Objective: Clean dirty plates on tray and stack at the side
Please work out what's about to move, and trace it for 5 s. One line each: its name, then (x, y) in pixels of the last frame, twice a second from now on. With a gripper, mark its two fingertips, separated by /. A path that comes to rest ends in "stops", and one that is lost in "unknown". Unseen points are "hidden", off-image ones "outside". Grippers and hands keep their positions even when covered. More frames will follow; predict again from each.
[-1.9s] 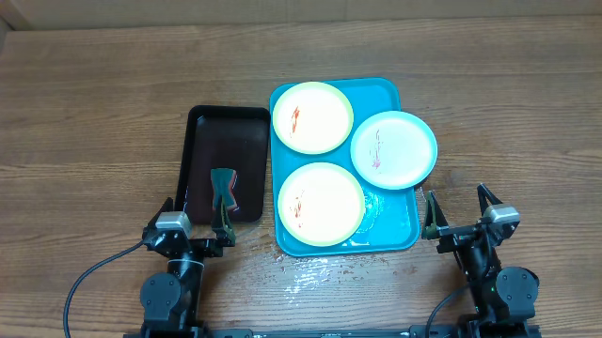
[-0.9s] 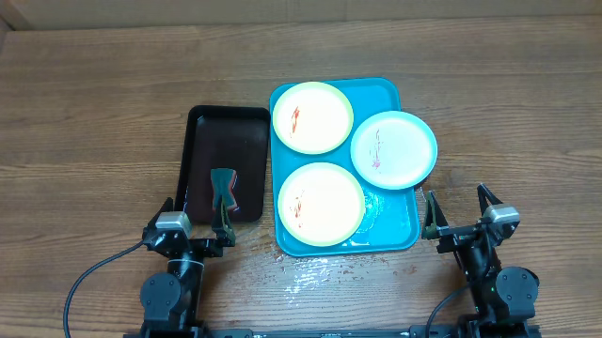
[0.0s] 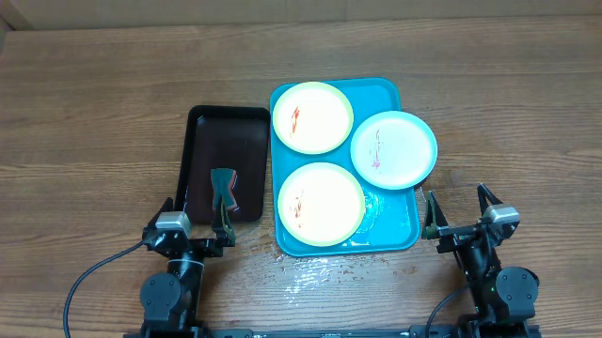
green and orange sponge: (224, 190) (224, 190) (224, 190) (224, 190) (224, 190) (224, 190) (224, 190) (222, 187) (220, 175) (247, 161) (283, 161)
robot's left gripper: (173, 200)/(221, 198) (183, 191)/(229, 196) (185, 176)/(235, 175) (199, 169)/(246, 160) (190, 177)/(238, 168) (185, 164)/(229, 157) (205, 176)/(234, 171) (225, 185)/(225, 185) (221, 159)/(221, 159) (228, 157)/(228, 157) (322, 161)/(322, 161)
robot's right gripper: (430, 193)/(478, 186) (427, 192)/(475, 180) (430, 188)/(479, 178) (393, 163)/(433, 159) (357, 200)/(379, 198) (366, 204)/(366, 204) (367, 200)/(367, 200) stops

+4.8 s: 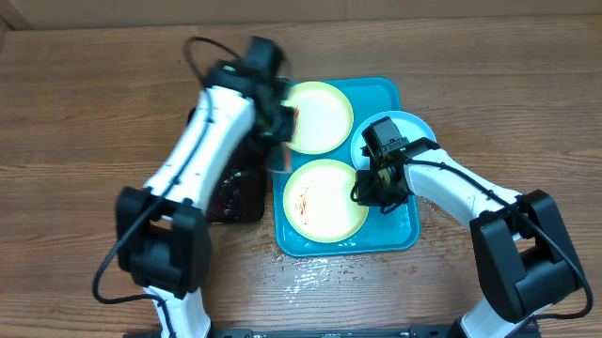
green and orange sponge: (279, 152) (288, 170) (296, 189) (317, 200) (311, 199) (300, 192) (314, 190) (334, 199) (312, 197) (301, 189) (312, 190)
robot's left gripper: (286, 141)/(286, 141) (318, 173)/(318, 173) (294, 185)/(294, 185) (326, 195)/(327, 195) (321, 204)/(321, 204) (289, 185)/(289, 185) (325, 179)/(325, 179) (344, 194)/(344, 195) (314, 203)/(314, 203) (293, 180)/(293, 180) (329, 182)/(330, 182)

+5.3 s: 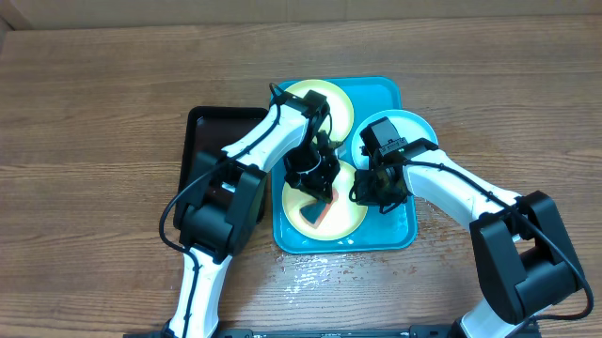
yellow plate: (325, 199) (325, 199) (325, 199) (325, 198) (320, 188) (296, 138) (251, 127) (240, 121) (241, 116) (244, 117) (337, 90)
green and orange sponge: (320, 205) (315, 212) (283, 198) (251, 183) (226, 172) stops
robot's left gripper: (330, 202)/(330, 202) (320, 211)/(320, 211) (285, 179)/(286, 179) (226, 148)/(228, 148) (208, 170)/(234, 166) (153, 132)/(204, 114) (149, 143)/(198, 121) stops
robot's right gripper: (368, 199)/(368, 199) (368, 199)/(368, 199) (368, 199)/(368, 199) (368, 199)/(368, 199) (369, 199)/(370, 199) (357, 136)/(357, 136) (292, 111)/(292, 111) (284, 115)/(284, 115) (286, 115)/(286, 115) (297, 117)/(297, 117) (393, 97)/(393, 97)

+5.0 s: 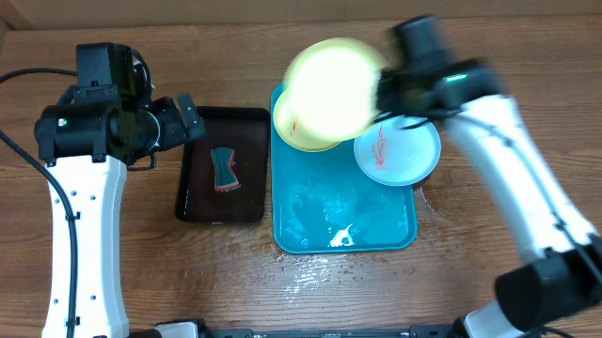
yellow plate: (337, 90) (491, 104) (487, 141) (476, 153) (474, 158) (472, 163) stops
light blue plate: (397, 146) (397, 146) (390, 147) (389, 148) (389, 148) (389, 148) (373, 167) (357, 186) stops
robot's left gripper: (150, 143)/(199, 121) (150, 143)/(199, 121) (150, 143)/(199, 121) (150, 142)/(199, 120) (150, 142)/(199, 120) (150, 142)/(199, 120) (151, 142)/(199, 120) (173, 150)/(217, 133) (207, 169)/(229, 164) (224, 183)/(225, 183) (207, 169)/(230, 163)
robot's right gripper: (393, 97)/(393, 97) (553, 131)/(553, 131) (519, 174)/(519, 174) (505, 183)/(518, 194) (435, 151)/(456, 159) (430, 156)/(430, 156) (429, 169)/(429, 169) (398, 186)/(405, 187) (406, 184)/(414, 184) (405, 188)/(413, 188) (415, 183)/(424, 186)

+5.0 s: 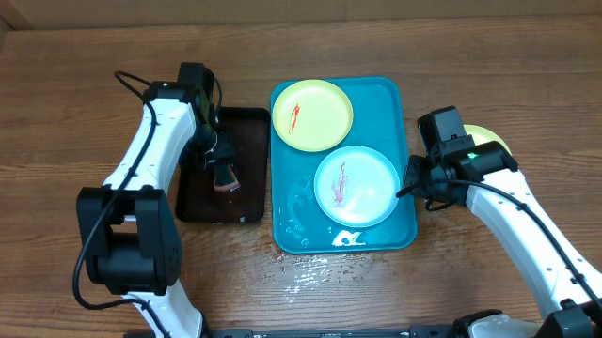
green and orange sponge: (225, 170) (224, 174) (213, 131) (259, 128) (306, 126) (340, 171) (333, 168) (343, 180) (330, 192) (325, 172) (347, 158)
robot's left gripper: (207, 169)/(230, 163) (222, 186)/(222, 185) (211, 134)/(212, 134) (240, 128)/(240, 128) (308, 131)/(309, 131) (343, 172)/(344, 172) (317, 176)/(317, 176) (355, 186)/(356, 186) (324, 205)/(324, 205) (312, 175)/(312, 175) (346, 162)/(347, 162)
robot's right gripper: (415, 183)/(424, 186) (413, 185)/(428, 189) (405, 175)/(423, 180) (392, 186)/(399, 187) (391, 189)/(391, 190) stops

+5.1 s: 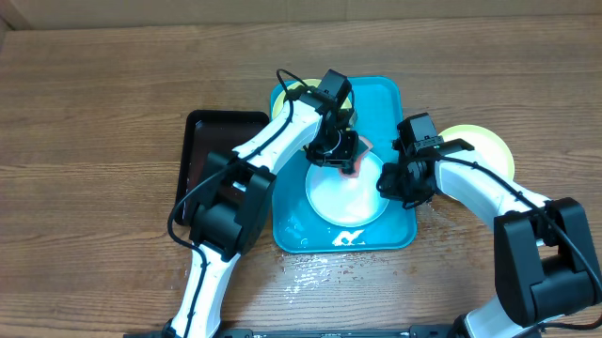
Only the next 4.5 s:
green and orange sponge: (353, 156) (328, 161) (333, 151) (326, 164) (338, 184) (353, 193) (332, 189) (311, 177) hidden (231, 183)
robot's left gripper: (350, 167)/(351, 167) (315, 166)/(315, 166) (319, 152)/(319, 152) (320, 166)/(320, 166) (328, 185)/(329, 185) (355, 202)/(356, 202) (328, 208)/(328, 207) (294, 161)/(294, 161) (219, 157)/(221, 157) (195, 171)/(238, 156)

